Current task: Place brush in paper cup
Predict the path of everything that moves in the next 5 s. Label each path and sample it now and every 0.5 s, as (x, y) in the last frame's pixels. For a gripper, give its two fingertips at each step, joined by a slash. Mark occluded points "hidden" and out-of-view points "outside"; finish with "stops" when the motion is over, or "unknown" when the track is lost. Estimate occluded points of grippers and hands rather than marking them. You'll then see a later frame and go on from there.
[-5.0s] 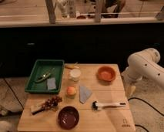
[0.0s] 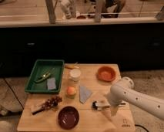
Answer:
robot's right gripper: (112, 115)/(105, 97) (112, 115)/(105, 98) (112, 115)/(105, 98) (113, 115)/(105, 98) (113, 115)/(105, 99) (113, 116)/(106, 99) (113, 116)/(106, 99) (113, 116)/(106, 99) (113, 115)/(107, 100) stops

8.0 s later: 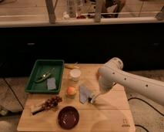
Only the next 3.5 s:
white dish brush with black bristles: (102, 93) (99, 91) (98, 91) (100, 93) (101, 95) stops
robot's right gripper: (102, 93)/(101, 92) (98, 91)/(98, 90) (100, 95)/(96, 88) (104, 101)/(97, 86) (105, 102)/(97, 87) (106, 104)/(98, 89) (105, 105)/(98, 90) (102, 101)/(100, 94)

